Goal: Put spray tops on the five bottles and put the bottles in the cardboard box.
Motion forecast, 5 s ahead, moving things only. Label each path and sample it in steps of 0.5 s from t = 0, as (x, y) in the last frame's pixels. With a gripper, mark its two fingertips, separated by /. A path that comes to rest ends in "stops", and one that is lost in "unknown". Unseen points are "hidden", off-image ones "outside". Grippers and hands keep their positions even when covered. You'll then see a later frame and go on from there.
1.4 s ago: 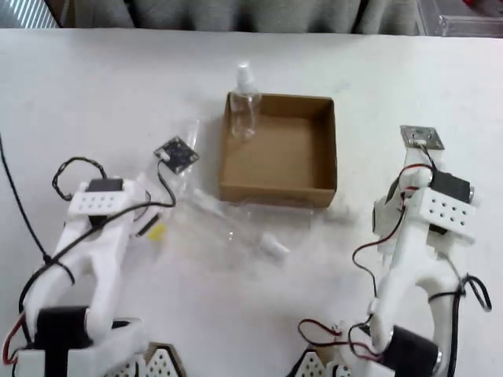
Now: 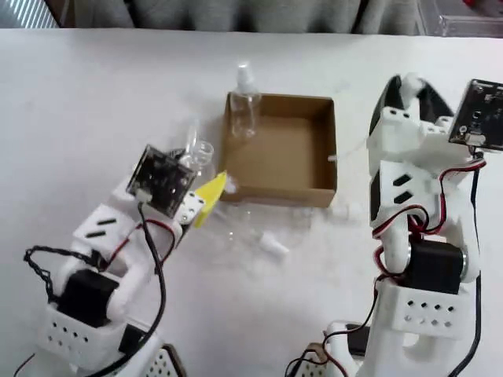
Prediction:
clear plastic bottle: (193, 171) (193, 181) (193, 190) (193, 198) stops
white spray top: (399, 103) (347, 105) (295, 108) (251, 112) (238, 122) (225, 133) (209, 150) (207, 160) (208, 166) stops
left gripper: (186, 149)/(226, 172) (186, 155)/(226, 177) (185, 161)/(225, 182) (185, 166)/(225, 187) (185, 166)/(224, 189) (186, 166)/(223, 191) (187, 168)/(223, 194) (188, 168)/(224, 192) stops
right gripper: (397, 75)/(421, 79) (341, 80)/(365, 77) (285, 84)/(308, 76) (237, 90)/(261, 77) (223, 102)/(248, 91) (210, 114)/(235, 104) (194, 136)/(217, 124) (192, 149)/(214, 138) (194, 161)/(227, 143) (216, 159)/(253, 136) (227, 147)/(248, 135)

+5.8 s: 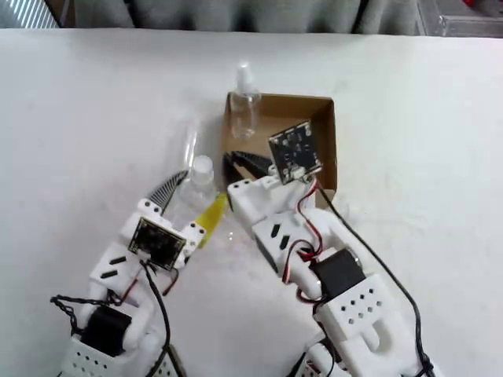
clear plastic bottle: (193, 203) (194, 203) (184, 171) (180, 162) (204, 147) (234, 131) (240, 131) (238, 135) (237, 140) stops
white spray top: (201, 173) (202, 173) (168, 152) (160, 144) (188, 122) (224, 96) (233, 92) (234, 98) (235, 104) stops
left gripper: (189, 170)/(226, 192) (189, 170)/(227, 190) (153, 156)/(209, 158) (144, 149)/(205, 146) (175, 126)/(228, 127) (215, 100)/(258, 106) (225, 97)/(264, 104) (225, 102)/(263, 110) (226, 108)/(261, 115) stops
right gripper: (226, 153)/(233, 152) (299, 172)/(307, 170) (330, 215)/(337, 214) (331, 216)/(339, 214) (330, 217)/(339, 215) (329, 220)/(337, 219) (328, 220)/(336, 218) (327, 220)/(335, 219) stops

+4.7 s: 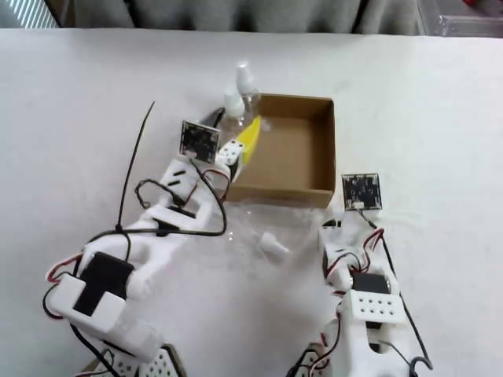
left gripper: (224, 108)/(260, 115) (223, 106)/(258, 113) (222, 104)/(257, 112) (223, 105)/(260, 114) (222, 107)/(262, 118) (221, 111)/(266, 127) (216, 111)/(272, 134) (196, 130)/(264, 156) (168, 159)/(246, 185) (150, 172)/(215, 192) (135, 181)/(180, 194)

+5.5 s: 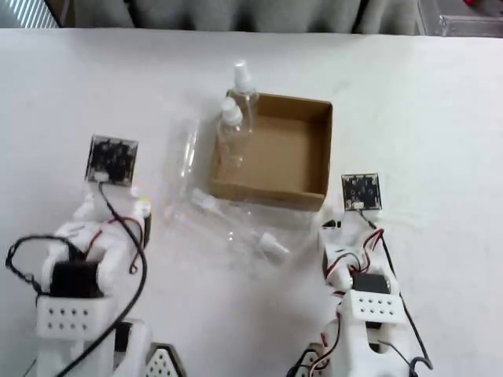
clear plastic bottle: (206, 230) hidden hidden hidden hidden (206, 231) (205, 234) (203, 238) (200, 243) (155, 248) (139, 253)
left gripper: (119, 189)/(146, 196) (147, 213)/(161, 228) (174, 238)/(176, 259) (198, 254)/(190, 281) (205, 239)/(199, 267) (211, 228)/(206, 256) (211, 229)/(209, 259) (212, 230)/(211, 261) (208, 232)/(215, 263) (157, 229)/(180, 254) (139, 229)/(167, 241)

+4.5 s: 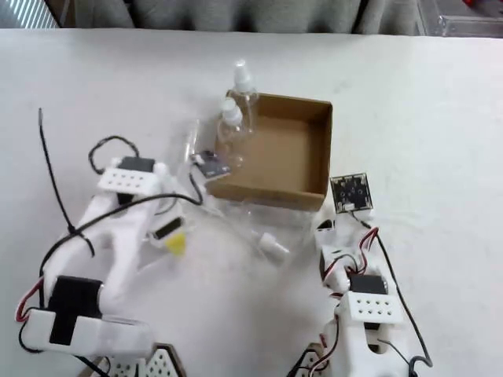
clear plastic bottle: (155, 248) (139, 253) (140, 250) (141, 247) (138, 241) (125, 234) (126, 238) (128, 241) (130, 239) (129, 239) (119, 238)
left gripper: (157, 229)/(180, 254) (139, 229)/(167, 241) (138, 225)/(175, 234) (138, 221)/(182, 228) (118, 201)/(167, 214) (112, 199)/(146, 221) (122, 206)/(157, 229) (129, 210)/(164, 232) (134, 210)/(167, 230) (131, 211)/(161, 228) (116, 211)/(147, 224)
right gripper: (321, 223)/(329, 221) (321, 223)/(329, 221) (321, 223)/(329, 221) (321, 223)/(329, 221) (321, 225)/(329, 223) (321, 225)/(329, 223) (321, 225)/(329, 223) (321, 225)/(329, 223) (321, 225)/(329, 223) (320, 227)/(328, 224) (310, 233)/(319, 229)

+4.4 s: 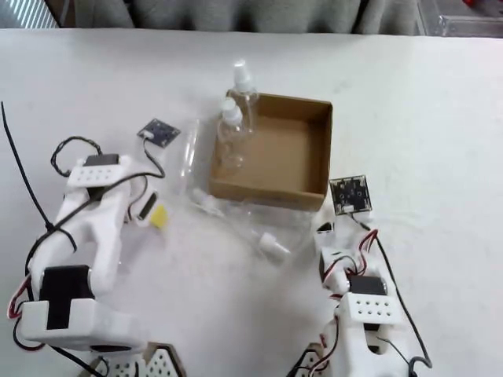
clear plastic bottle: (130, 239) (121, 238) (111, 238) (101, 238) stops
white spray top: (267, 242) (267, 242) (267, 242) (267, 242) (267, 242) (267, 242) (277, 243) (299, 247) (350, 256) (401, 265) (399, 267)
left gripper: (134, 210)/(163, 229) (119, 211)/(150, 224) (105, 212)/(136, 220) (90, 213)/(123, 216) stops
right gripper: (321, 225)/(329, 223) (312, 232)/(321, 228) (303, 239)/(312, 232) (294, 245)/(303, 237) (284, 249)/(294, 238) (275, 254)/(284, 239) (283, 256)/(290, 240) (308, 258)/(314, 243) (359, 267)/(365, 252) (410, 276)/(417, 262) (410, 275)/(426, 262)

